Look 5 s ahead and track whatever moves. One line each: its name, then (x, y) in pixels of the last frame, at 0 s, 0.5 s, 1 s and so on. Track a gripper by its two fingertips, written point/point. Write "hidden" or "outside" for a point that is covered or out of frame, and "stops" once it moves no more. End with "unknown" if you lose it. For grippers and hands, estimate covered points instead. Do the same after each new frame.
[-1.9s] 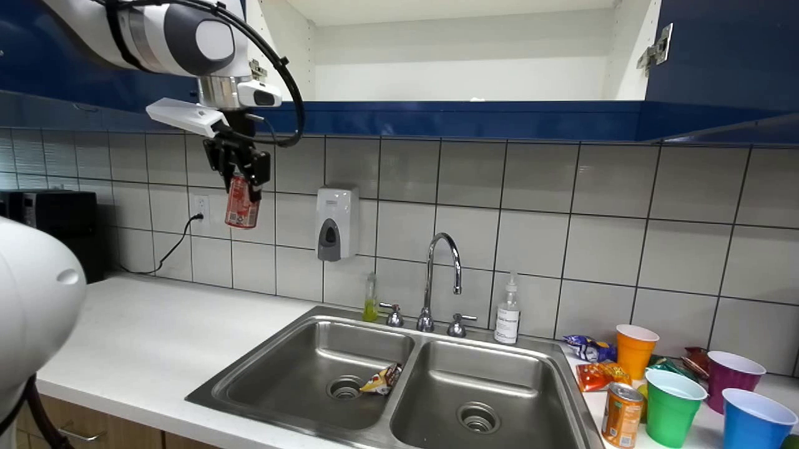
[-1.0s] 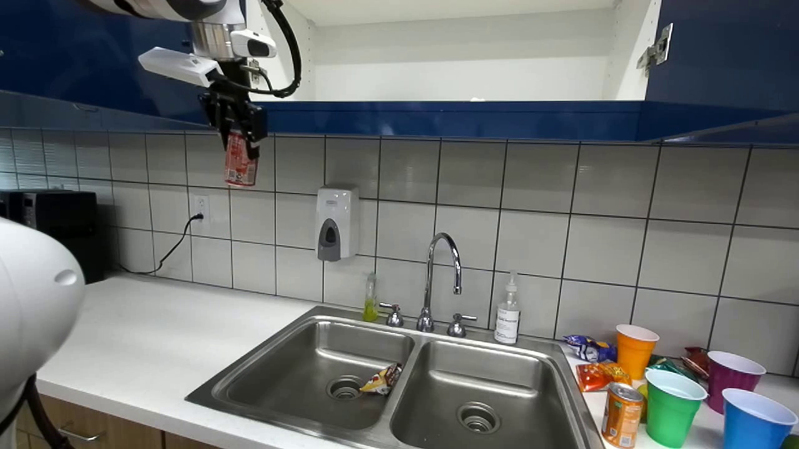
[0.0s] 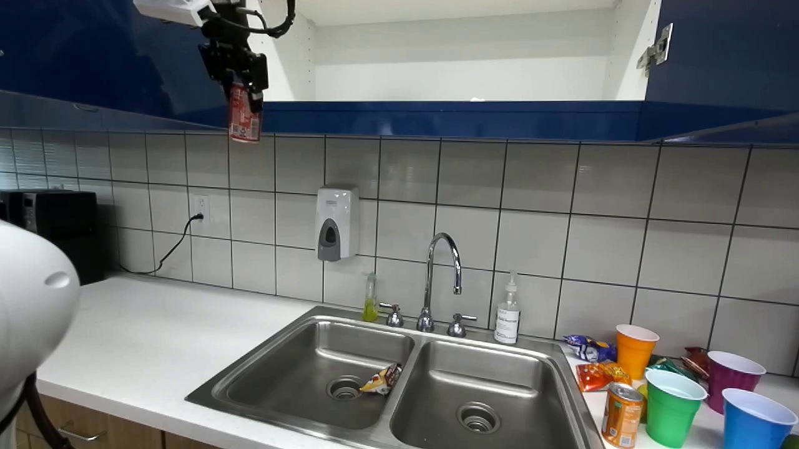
red soda can: (245, 112) (246, 98) (248, 87) (248, 80) (248, 73) (247, 66) (250, 67) (254, 70) (260, 73) (265, 77) (267, 75)
gripper: (258, 111)/(236, 106) (259, 96)/(237, 91) (262, 85)/(240, 80) (261, 77)/(240, 72) (260, 67)/(238, 62) (259, 62)/(238, 57) (262, 63)/(241, 59) (268, 66)/(248, 62) (278, 75)/(258, 71) stops

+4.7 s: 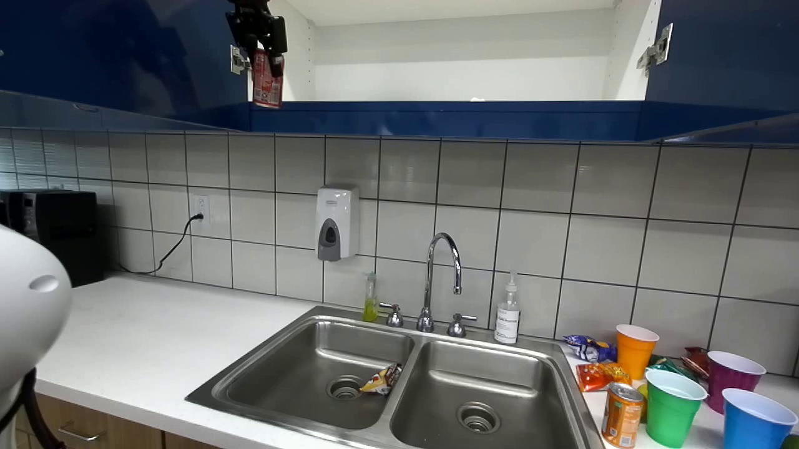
red soda can: (267, 79) (267, 74) (267, 69) (274, 51) (283, 41) (297, 48) (304, 56) (309, 63) (314, 69) (317, 74) (321, 78)
gripper: (279, 76)/(260, 72) (279, 77)/(260, 73) (278, 67)/(259, 63) (282, 41)/(262, 38) (294, 36)/(275, 35) (306, 44)/(288, 43) (314, 53)/(297, 52) (318, 60)/(301, 59) (324, 67)/(308, 66) (326, 72)/(310, 72) (330, 75)/(315, 74)

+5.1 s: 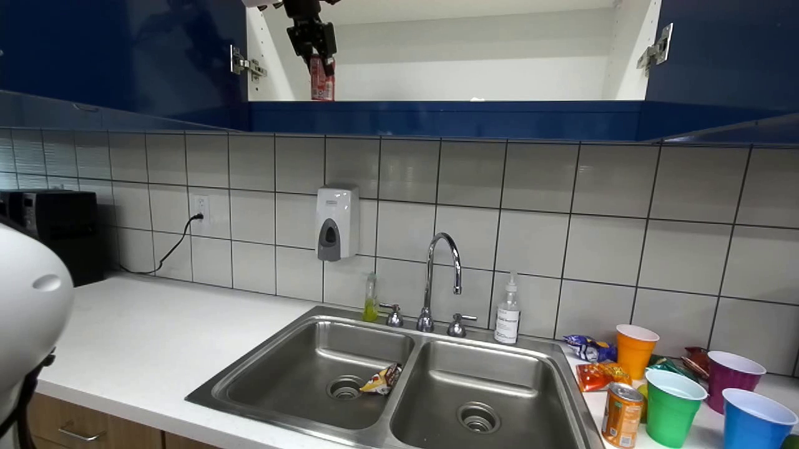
gripper: (331, 75)/(316, 75) (335, 77)/(320, 77) (338, 77)/(321, 78) (341, 78)/(320, 79) (339, 73)/(318, 74) (339, 72)/(317, 72) (334, 69)/(312, 69) (327, 71)/(305, 72) (320, 72)/(298, 74) (310, 80)/(285, 81) (300, 100)/(268, 100)

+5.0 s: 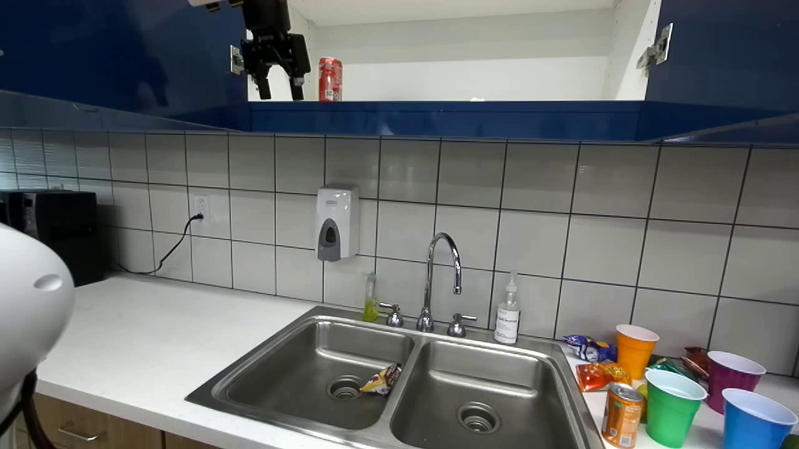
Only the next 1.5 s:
gripper: (300, 100)/(268, 100) (295, 131)/(259, 128) (292, 165)/(255, 162) (289, 187)/(251, 183)

